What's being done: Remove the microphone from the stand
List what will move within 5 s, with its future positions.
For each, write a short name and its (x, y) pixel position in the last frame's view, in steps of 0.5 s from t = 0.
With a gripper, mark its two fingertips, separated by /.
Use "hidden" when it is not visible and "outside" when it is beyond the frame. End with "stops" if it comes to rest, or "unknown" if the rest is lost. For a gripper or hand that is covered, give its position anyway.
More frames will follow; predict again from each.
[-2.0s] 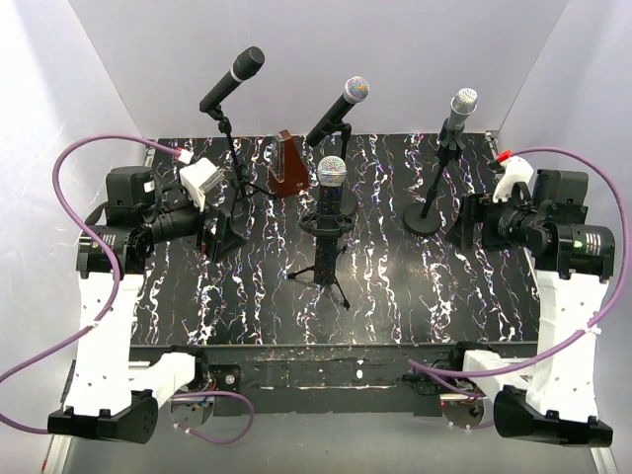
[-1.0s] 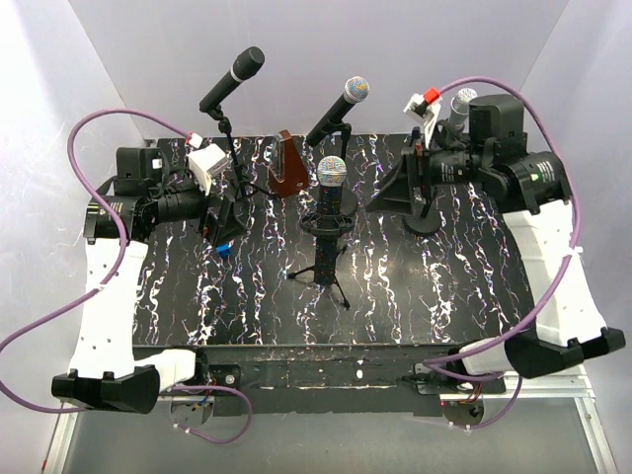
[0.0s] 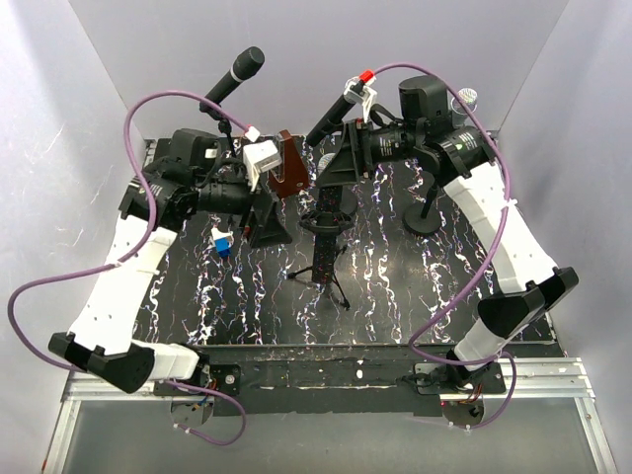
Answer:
black glitter microphone with silver head: (327, 219) (335, 201) (335, 185) (324, 187) (317, 199) (317, 198) (316, 198) (308, 188) (305, 183) (303, 155) (306, 113)
small black tripod stand with shock mount: (324, 254) (327, 241) (325, 234) (323, 235) (321, 239) (319, 238) (319, 237) (317, 232) (316, 230) (314, 223) (316, 214)
robot's left gripper: (277, 212)/(292, 238) (287, 194)/(304, 220) (301, 198)/(316, 226) (303, 173)/(320, 205) (303, 175)/(313, 211) (299, 173)/(307, 206) (304, 195)/(305, 210) (304, 193)/(304, 194) (304, 193)/(304, 194) (302, 193)/(302, 193) (306, 183)/(306, 184)
robot's right gripper: (315, 181)/(323, 176) (334, 165)/(353, 163) (331, 146)/(353, 149) (312, 155)/(333, 152) (311, 165)/(332, 150) (305, 160)/(321, 151) (307, 161)/(318, 154) (302, 169)/(313, 163) (297, 170)/(301, 168) (289, 131)/(298, 130) (295, 92)/(305, 90)

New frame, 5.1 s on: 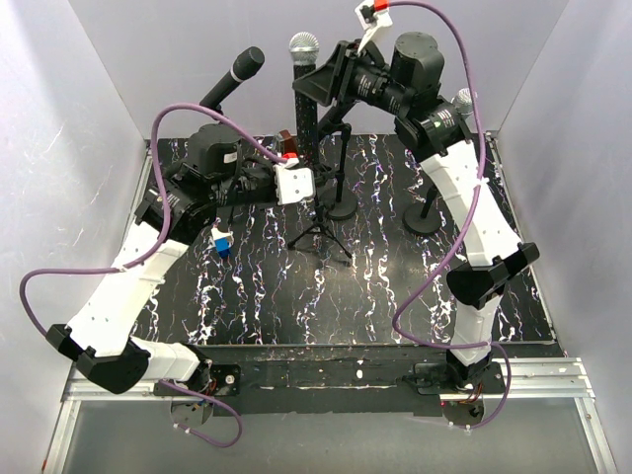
black glitter microphone with silver head: (307, 103) (320, 69) (368, 76) (413, 190) (442, 267) (455, 299) stops
small black tripod stand with shock mount: (317, 211) (321, 216) (323, 219) (322, 222) (322, 222) (322, 222) (322, 222) (322, 222) (322, 222) (322, 221) (316, 225)
robot's left gripper: (307, 186)/(307, 187) (308, 179)/(311, 209) (304, 154)/(317, 200) (274, 135)/(305, 172) (257, 159)/(289, 191) (253, 186)/(282, 217) (253, 188)/(282, 217) (265, 196)/(287, 231) (296, 179)/(307, 216) (329, 190)/(330, 216) (321, 194)/(321, 196)
robot's right gripper: (297, 80)/(308, 78) (317, 45)/(329, 44) (360, 59)/(373, 54) (399, 179)/(413, 169) (428, 266)/(439, 256) (438, 289)/(447, 280) (435, 294)/(450, 275) (412, 265)/(429, 243) (368, 236)/(380, 225) (348, 220)/(359, 215) (335, 219)/(344, 218)

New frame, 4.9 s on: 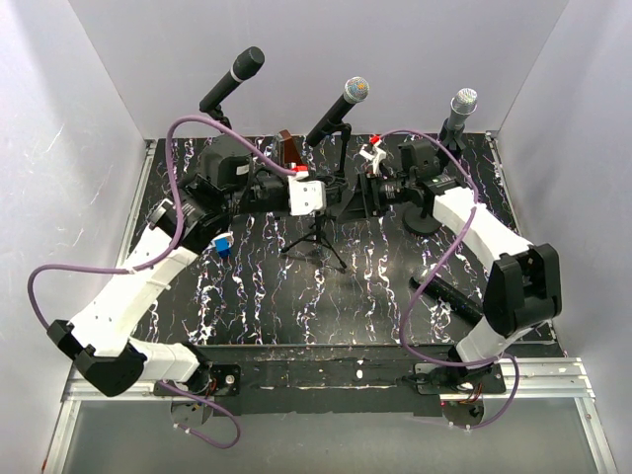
small black tripod stand with shock mount: (319, 222) (303, 236) (297, 242) (292, 249) (291, 249) (290, 247) (289, 245) (287, 256) (286, 261) stops
robot's left gripper: (324, 193)/(324, 195) (300, 214)/(301, 216) (294, 218)/(294, 220) (290, 220)/(291, 223) (289, 220)/(290, 222) (285, 212)/(286, 214) (269, 202)/(270, 204) (267, 221)/(268, 224) (265, 228)/(266, 230) stops
robot's right gripper: (337, 219)/(346, 217) (322, 222)/(330, 225) (311, 233)/(318, 236) (302, 239)/(307, 242) (299, 243)/(302, 245) (298, 243)/(298, 243) (303, 241)/(303, 241) (305, 254)/(308, 231) (302, 260)/(301, 240) (296, 261)/(296, 252) (297, 261)/(297, 259)

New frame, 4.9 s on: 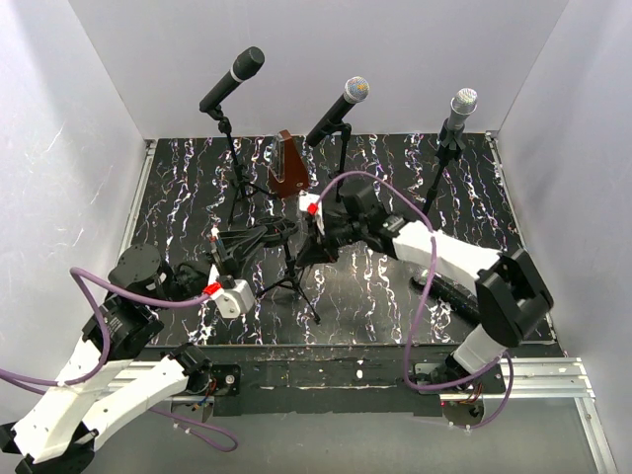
robot's right gripper: (297, 261)/(297, 259) (289, 255)/(289, 251) (310, 242)/(314, 210) (300, 268)/(304, 258) (291, 260)/(295, 257) (290, 253)/(292, 253) (289, 255)/(292, 254) (290, 255)/(292, 253) (288, 249)/(289, 241) (299, 248)/(304, 225) (296, 256)/(304, 245)

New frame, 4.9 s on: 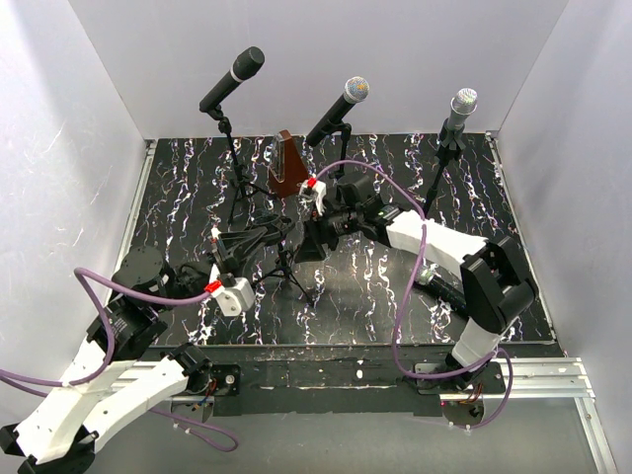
robot's left gripper: (268, 231)/(269, 234) (268, 234)/(269, 236) (269, 234)/(270, 236) (270, 235)/(270, 237) (271, 239)/(278, 270) (275, 230)/(283, 261) (278, 235)/(278, 238) stops
robot's right gripper: (295, 259)/(303, 246) (293, 252)/(301, 244) (293, 252)/(303, 243) (304, 264)/(316, 253) (317, 258)/(325, 240) (309, 249)/(314, 229) (293, 246)/(297, 232) (292, 249)/(297, 237) (297, 259)/(303, 246) (292, 245)/(291, 228) (291, 252)/(290, 239)

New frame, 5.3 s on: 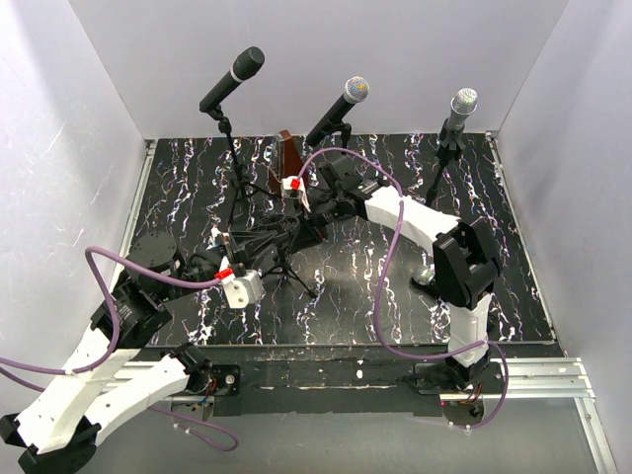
small black tripod stand with shock mount: (281, 256) (280, 257) (275, 263) (275, 270) (274, 270) (272, 268) (264, 265) (230, 273) (203, 272) (195, 261) (195, 257)
robot's left gripper: (277, 234)/(278, 237) (276, 230)/(276, 233) (274, 229)/(275, 232) (255, 209)/(274, 253) (251, 235)/(266, 277) (265, 248)/(273, 280) (265, 258)/(265, 260) (224, 263)/(225, 266) (193, 255)/(195, 258) (179, 241)/(185, 251) (158, 160)/(199, 183)
robot's right gripper: (289, 250)/(289, 246) (288, 251)/(288, 249) (288, 259)/(287, 244) (317, 242)/(321, 221) (342, 249)/(353, 228) (319, 258)/(329, 238) (323, 259)/(334, 239) (327, 252)/(339, 232) (324, 253)/(335, 235) (324, 253)/(335, 235) (324, 251)/(338, 229)

